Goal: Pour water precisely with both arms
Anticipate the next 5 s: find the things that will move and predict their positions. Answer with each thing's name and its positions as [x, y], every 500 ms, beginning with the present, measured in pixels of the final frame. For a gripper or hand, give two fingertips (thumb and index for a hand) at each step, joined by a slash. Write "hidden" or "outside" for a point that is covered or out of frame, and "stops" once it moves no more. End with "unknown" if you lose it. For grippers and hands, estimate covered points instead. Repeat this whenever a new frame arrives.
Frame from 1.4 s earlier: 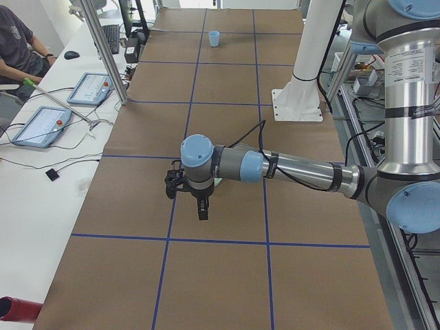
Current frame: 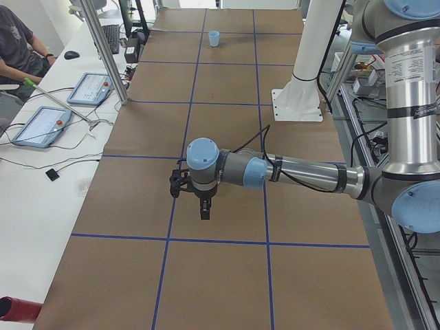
pale green bowl: hidden hidden hidden [210, 177] [210, 177] [210, 177] [211, 155] [211, 123] [212, 97] [215, 99] [217, 100]
human hand on the left: [45, 78]/[48, 82] [45, 78]/[48, 82] [45, 78]/[48, 82] [45, 78]/[48, 82] [45, 78]/[48, 82] [45, 78]/[48, 82] [45, 78]/[48, 82] [45, 78]/[48, 82] [48, 76]/[51, 79] [61, 61]/[66, 65] [71, 50]/[78, 54]
robot's left gripper: [206, 215]/[207, 192] [207, 205]/[208, 184] [206, 187]/[209, 170] [209, 188]/[210, 170] [211, 188]/[212, 171] [210, 189]/[211, 173] [209, 179]/[209, 173] [205, 134]/[205, 133] [215, 103]/[215, 102] [218, 103]/[218, 103] [220, 104]/[220, 103]

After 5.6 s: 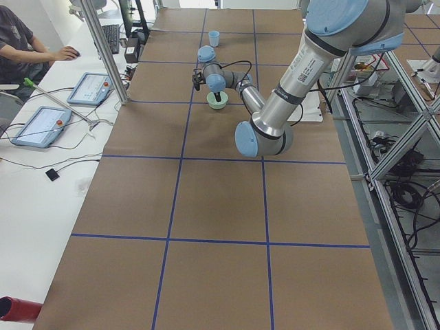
robot's left gripper: [219, 100]/[216, 88] [218, 98]/[216, 85] [218, 99]/[215, 86] [218, 100]/[215, 87] [218, 100]/[215, 88] [218, 100]/[215, 88] [218, 100]/[215, 88] [218, 100]/[215, 88] [216, 100]/[214, 88] [215, 100]/[212, 87] [211, 107]/[208, 94]
robot's right gripper: [218, 6]/[216, 1] [225, 10]/[221, 5] [230, 16]/[224, 11] [230, 23]/[223, 19] [226, 29]/[219, 24] [225, 34]/[218, 29] [225, 36]/[218, 32] [222, 38]/[216, 32] [220, 40]/[214, 34] [218, 40]/[213, 36] [214, 42]/[210, 39]

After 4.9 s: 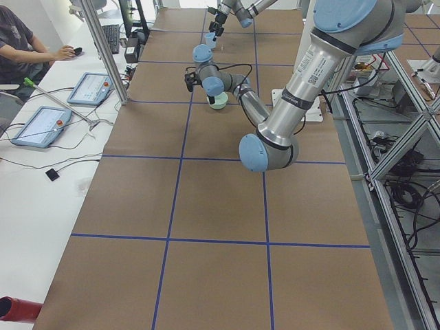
light blue cup: [210, 40] [207, 43] [209, 52] [212, 62] [211, 67] [213, 73] [215, 79] [217, 77] [218, 74] stops
robot's left gripper: [212, 103]/[209, 90] [207, 125]/[205, 110] [201, 140]/[201, 124] [199, 144]/[199, 128] stops
robot's right gripper: [215, 41]/[211, 38] [211, 42]/[207, 39] [213, 53]/[209, 49] [221, 68]/[215, 63] [220, 72]/[211, 66] [221, 80]/[211, 74] [224, 82]/[214, 77] [226, 79]/[216, 75] [226, 77]/[216, 73] stops

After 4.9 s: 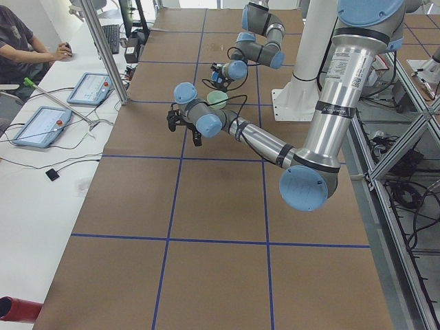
light blue cup: [217, 76] [211, 61] [205, 46] [201, 37] [202, 34] [208, 32] [214, 30] [217, 32] [220, 34] stops
human hand on the left: [66, 44]/[71, 51] [68, 46]/[74, 52] [70, 48]/[77, 53] [72, 49]/[79, 53] [71, 49]/[78, 53] [63, 45]/[69, 49] [55, 42]/[61, 47] [48, 40]/[54, 45] [41, 39]/[46, 43] stops
human hand on the right: outside outside outside outside outside outside [55, 48]/[60, 47] [53, 54]/[58, 54] [52, 60]/[56, 62] stops
robot's left gripper: [200, 144]/[199, 128] [200, 144]/[199, 128] [200, 143]/[199, 127] [201, 141]/[200, 125] [201, 141]/[200, 125] [201, 141]/[200, 124] [201, 140]/[200, 123] [201, 139]/[200, 123] [201, 139]/[200, 122] [202, 137]/[201, 121] [203, 135]/[202, 118]
robot's right gripper: [226, 77]/[217, 71] [221, 68]/[214, 60] [210, 50]/[206, 42] [203, 40]/[202, 33] [204, 37]/[205, 32] [208, 34]/[210, 29] [215, 32]/[217, 27] [221, 34]/[222, 29] [223, 35]/[223, 31] stops

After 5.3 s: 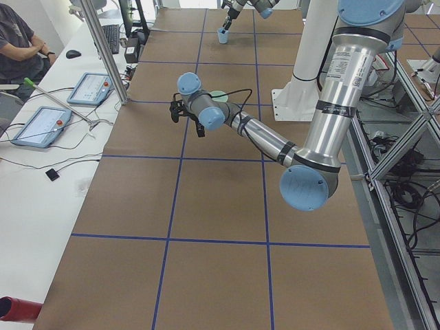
pale green bowl: [217, 100] [217, 100] [217, 100] [217, 100] [217, 100] [217, 100] [217, 100] [211, 100] [206, 100] [203, 117] [205, 157]
robot's left gripper: [203, 135]/[202, 118] [203, 136]/[202, 119] [202, 135]/[201, 118] [204, 120]/[203, 106] [211, 111]/[211, 98] [215, 112]/[215, 101] [216, 111]/[216, 106] [216, 106]/[216, 106] [208, 101]/[208, 100] [205, 125]/[205, 125] [203, 167]/[203, 166]
robot's right gripper: [224, 33]/[225, 27] [223, 26]/[224, 20] [216, 19]/[216, 12] [210, 11]/[209, 4] [211, 3]/outside stops

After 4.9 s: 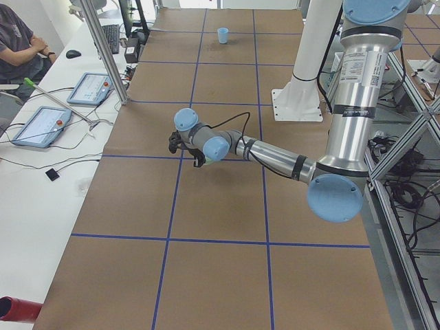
pale green bowl: [205, 154] [205, 170] [205, 185] [205, 193] stops
robot's left gripper: [204, 158]/[204, 157] [203, 193]/[203, 193] [203, 198]/[203, 197] [197, 197]/[201, 183] [187, 187]/[194, 167] [183, 200]/[191, 177] [189, 214]/[194, 190] [191, 221]/[196, 197] [192, 221]/[196, 196] [193, 221]/[197, 196] [194, 218]/[198, 193]

